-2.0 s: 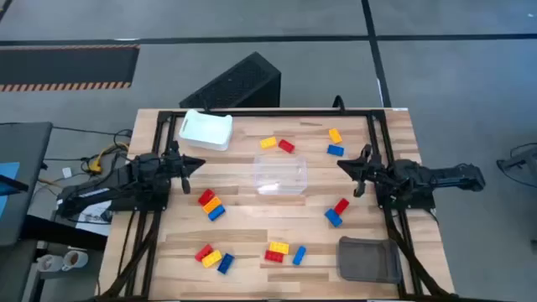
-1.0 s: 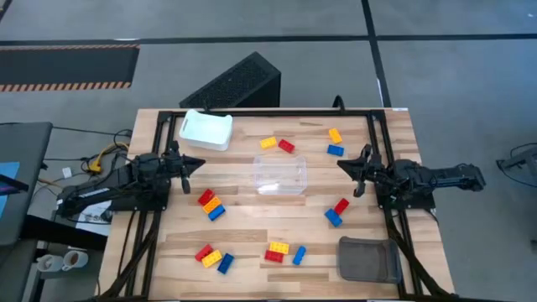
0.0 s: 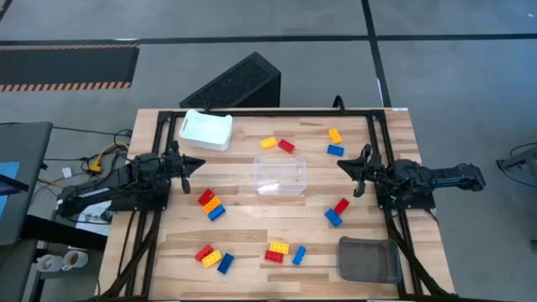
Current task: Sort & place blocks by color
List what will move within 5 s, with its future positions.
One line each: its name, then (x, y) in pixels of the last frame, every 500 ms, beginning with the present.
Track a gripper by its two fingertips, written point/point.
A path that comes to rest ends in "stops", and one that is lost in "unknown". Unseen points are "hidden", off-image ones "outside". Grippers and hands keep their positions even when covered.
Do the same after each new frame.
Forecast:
robot's left gripper: (206, 162)/(206, 162) (206, 162)/(206, 162) (206, 162)/(206, 162) (205, 162)/(205, 162) (204, 158)/(204, 158) (196, 146)/(196, 146) (217, 152)/(217, 155) (229, 175)/(231, 184) (221, 197)/(224, 207) (218, 209)/(222, 221) (216, 215)/(219, 222)

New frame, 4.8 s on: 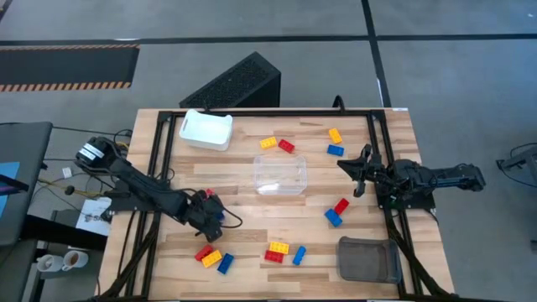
blue block: (217, 215) (224, 209) hidden (215, 127) (217, 130) (219, 135) stops
robot's left gripper: (218, 212)/(222, 223) (223, 216)/(224, 221) (217, 150)/(220, 156) (211, 124)/(214, 128) (216, 130)/(219, 135) (213, 121)/(219, 128) (220, 124)/(222, 133) (229, 142)/(231, 150) (236, 138)/(238, 147) (234, 132)/(236, 142) (239, 126)/(242, 136)
robot's right gripper: (337, 164)/(337, 161) (337, 164)/(337, 161) (337, 164)/(337, 161) (337, 164)/(337, 161) (337, 164)/(337, 161) (337, 164)/(337, 161) (337, 164)/(337, 161) (337, 162)/(338, 160) (345, 152)/(346, 150) (339, 136)/(343, 131) (323, 129)/(332, 121)

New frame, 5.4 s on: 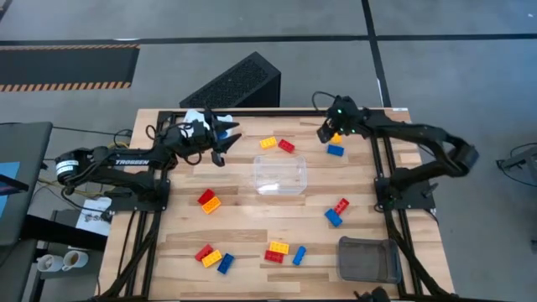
yellow block: (335, 135) (336, 138) (338, 157) (339, 176) (346, 206) (358, 246) (357, 251) (356, 250) (355, 247) stops
robot's left gripper: (239, 124)/(242, 133) (242, 130)/(243, 139) (241, 129)/(243, 138) (239, 125)/(240, 134) (239, 132)/(238, 142) (222, 132)/(221, 142) (225, 134)/(224, 145) stops
robot's right gripper: (321, 128)/(331, 123) (329, 137)/(340, 133) (333, 141)/(338, 138) (335, 148)/(339, 145) (344, 217)/(346, 212) (359, 254)/(363, 248) (357, 259)/(363, 253) (355, 259)/(364, 250) (353, 254)/(363, 245) (349, 254)/(362, 242) (351, 257)/(366, 245)

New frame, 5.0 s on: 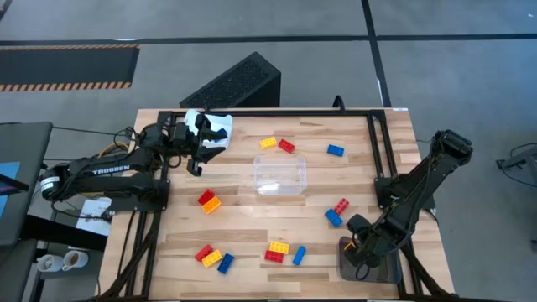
yellow block: (352, 248) hidden hidden (357, 253) (354, 250) (347, 250) (352, 235) (345, 212) (315, 197) (315, 202) (315, 202)
robot's left gripper: (227, 136)/(226, 146) (227, 136)/(226, 146) (227, 136)/(226, 146) (227, 136)/(226, 146) (227, 136)/(226, 146) (228, 141)/(226, 152) (244, 155)/(241, 166) (271, 163)/(268, 174) stops
robot's right gripper: (351, 257)/(366, 245) (352, 259)/(370, 247) (353, 261)/(367, 249) (360, 260)/(365, 255) (353, 259)/(368, 246) (345, 256)/(354, 245) (348, 237)/(351, 226) (341, 211)/(345, 201) (322, 173)/(335, 169) (317, 176)/(332, 171) (311, 187)/(324, 182)

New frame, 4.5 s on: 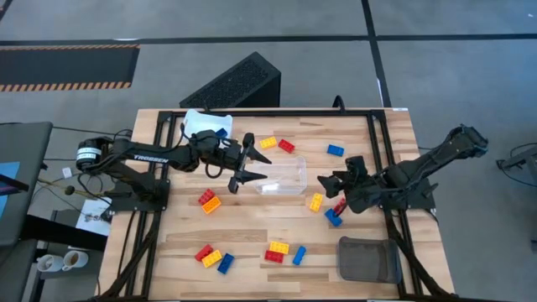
yellow block: (315, 202) (315, 202) (315, 202) hidden (317, 205) (320, 202) (330, 216) (345, 246) (349, 255) stops
robot's left gripper: (271, 163)/(268, 176) (271, 163)/(268, 176) (271, 163)/(268, 176) (271, 163)/(268, 176) (271, 164)/(268, 177) (271, 164)/(268, 177) (271, 165)/(268, 177) (272, 164)/(268, 176) (272, 163)/(268, 176) (234, 146)/(233, 160) (237, 136)/(239, 149)
robot's right gripper: (317, 176)/(332, 171) (311, 187)/(324, 182) (309, 212)/(319, 196) (312, 209)/(325, 198) (308, 204)/(323, 197) (312, 206)/(319, 202) (321, 220)/(325, 215) (349, 257)/(355, 250) (349, 260)/(360, 248) (325, 210)/(335, 196) (304, 168)/(313, 153)

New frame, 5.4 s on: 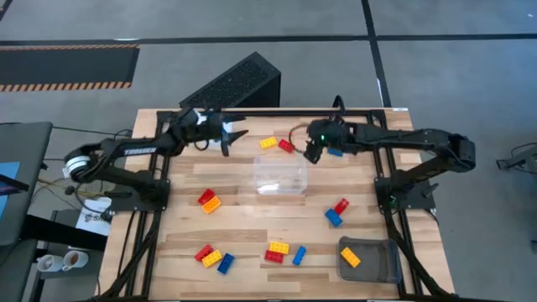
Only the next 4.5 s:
red block: (206, 197) (206, 197) (206, 197) (206, 197) (205, 197) (204, 196) (202, 189) (202, 185) (204, 183) (246, 165)
robot's left gripper: (246, 119)/(249, 130) (264, 135)/(266, 144) (266, 150)/(267, 161) (222, 168)/(225, 178) (208, 181)/(210, 192) (202, 183)/(204, 193) (202, 172)/(207, 181) (195, 179)/(204, 191) (199, 181)/(203, 186) (246, 161)/(248, 168)
robot's right gripper: (306, 140)/(316, 127) (312, 142)/(321, 129) (317, 163)/(326, 149) (322, 167)/(333, 153) (320, 167)/(330, 153) (320, 166)/(330, 152) (319, 165)/(329, 152) (319, 165)/(329, 152) (318, 164)/(328, 150) (319, 159)/(331, 146)

